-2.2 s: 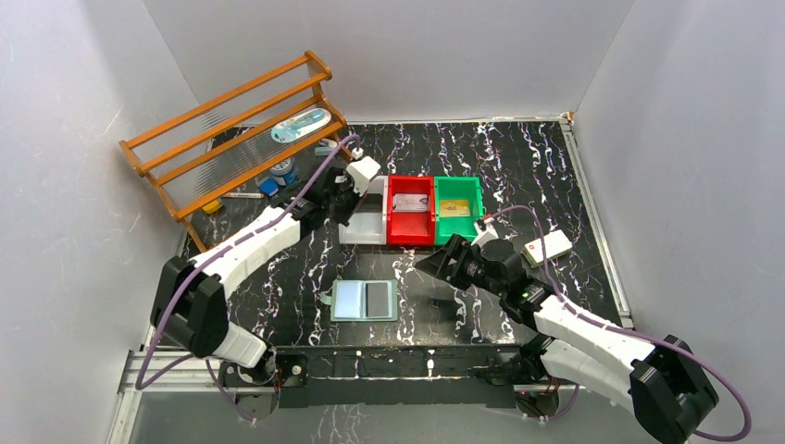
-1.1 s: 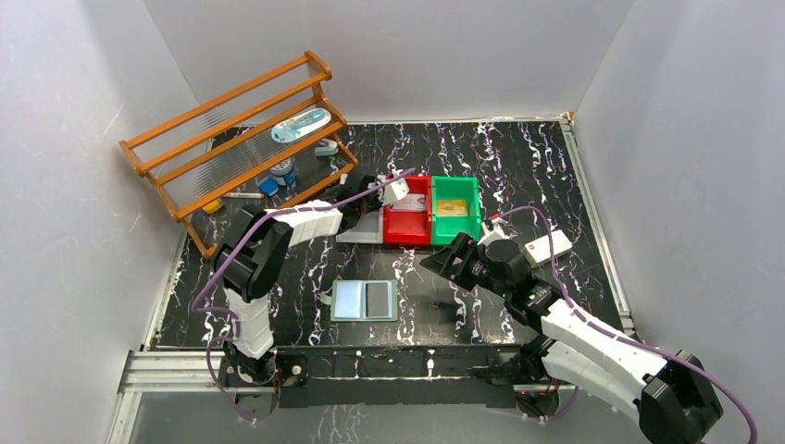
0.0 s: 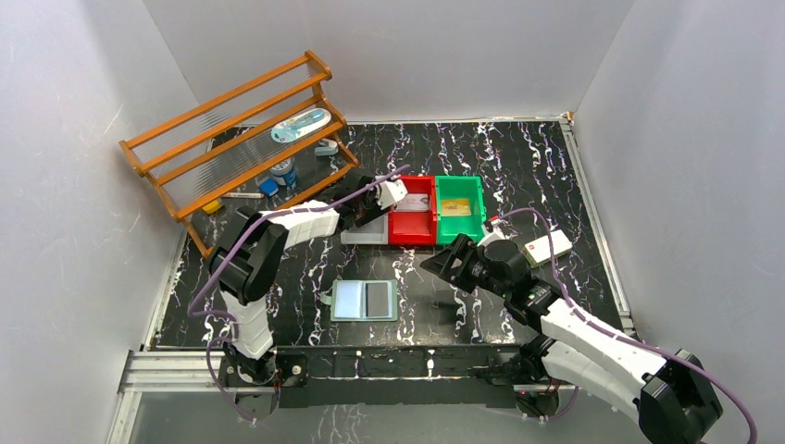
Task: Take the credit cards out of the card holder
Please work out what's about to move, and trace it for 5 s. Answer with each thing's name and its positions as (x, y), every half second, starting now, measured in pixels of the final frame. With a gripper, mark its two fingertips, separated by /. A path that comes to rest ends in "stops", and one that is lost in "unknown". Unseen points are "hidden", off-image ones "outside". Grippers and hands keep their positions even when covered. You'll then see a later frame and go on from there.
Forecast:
robot's left gripper: (359, 203)/(364, 214) (347, 193)/(362, 206) (333, 260)/(352, 262) (347, 273)/(363, 270) (351, 278)/(365, 275) (352, 280)/(367, 278) (356, 286)/(373, 283) (356, 297)/(375, 294) (347, 282)/(369, 279) (356, 298)/(376, 292) (359, 296)/(375, 292)
robot's right gripper: (423, 263)/(440, 273) (417, 269)/(436, 279) (402, 270)/(416, 277) (377, 296)/(387, 298) stops

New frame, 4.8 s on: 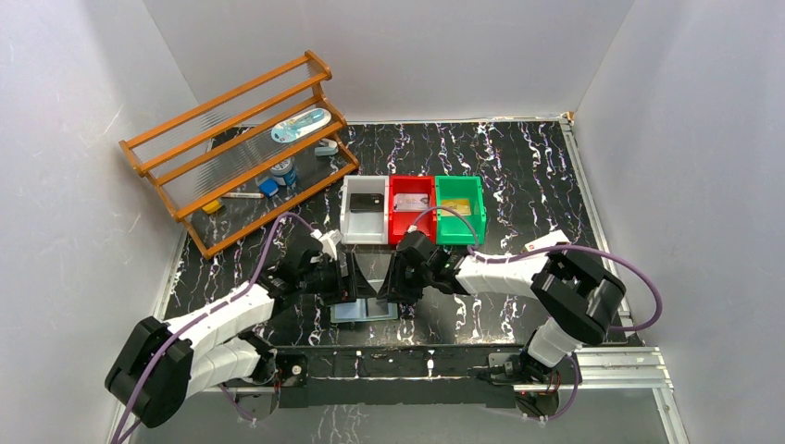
black credit card: (378, 299) (374, 300) (372, 300) (371, 300) (370, 300) (370, 299) (369, 298) (369, 298) (368, 298) (364, 300) (361, 300)
robot's left gripper: (357, 298)/(374, 294) (360, 297)/(372, 294) (356, 299)/(367, 295) (358, 304)/(361, 302) (361, 302)/(361, 302) (362, 301)/(362, 301) (360, 304)/(360, 304) (361, 304)/(363, 303) (363, 301)/(363, 301) (354, 302)/(354, 302) (355, 302)/(355, 302)
robot's right gripper: (378, 296)/(389, 299) (379, 297)/(387, 300) (378, 297)/(386, 300) (377, 297)/(385, 300) (377, 297)/(385, 301) (382, 300)/(384, 300) (383, 300)/(383, 300) (382, 300)/(382, 300) (382, 301)/(382, 301) (382, 301)/(382, 301) (369, 287)/(376, 288)

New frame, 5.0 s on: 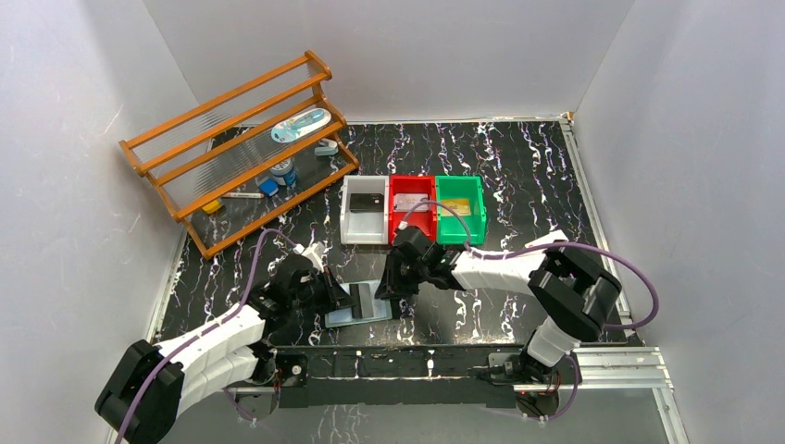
black credit card: (361, 300) (361, 300) (361, 299) (357, 295) (352, 290) (347, 285) (348, 262) (350, 243) hidden hidden hidden
robot's left gripper: (355, 303)/(355, 303) (355, 302)/(355, 302) (356, 302)/(360, 301) (359, 302)/(359, 302) (350, 295)/(350, 295) (345, 285)/(345, 285) (349, 259)/(349, 259) (353, 233)/(353, 233) (361, 213)/(361, 213) (358, 210)/(358, 210) (359, 206)/(359, 206)
robot's right gripper: (375, 295)/(381, 296) (364, 294)/(371, 295) (366, 300)/(372, 302) (366, 300)/(372, 302) (369, 299)/(375, 300) (374, 288)/(382, 290) (389, 286)/(406, 289) (405, 272)/(424, 278) (410, 270)/(429, 276) (419, 270)/(439, 279) (423, 268)/(445, 277)

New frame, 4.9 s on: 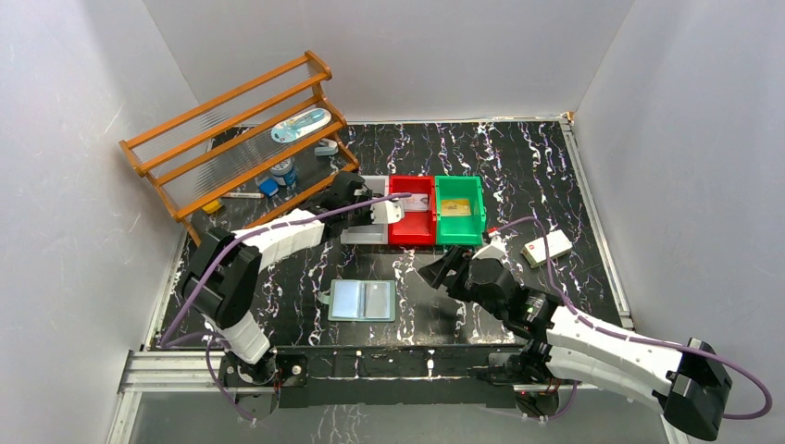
robot's left gripper: (359, 209)/(359, 209) (359, 205)/(359, 205) (359, 200)/(359, 202) (358, 204)/(360, 211) (353, 193)/(359, 208) (331, 198)/(355, 214) (313, 246)/(345, 245) (319, 259)/(349, 256) (323, 275)/(348, 270) (327, 290)/(347, 286) (337, 303)/(345, 301)
robot's right gripper: (421, 270)/(442, 278) (425, 267)/(447, 277) (428, 267)/(450, 278) (428, 267)/(451, 278) (426, 269)/(450, 280) (414, 280)/(439, 290) (394, 279)/(420, 288) (384, 285)/(409, 295) (373, 286)/(392, 292) (371, 295)/(389, 300) (371, 296)/(385, 301)

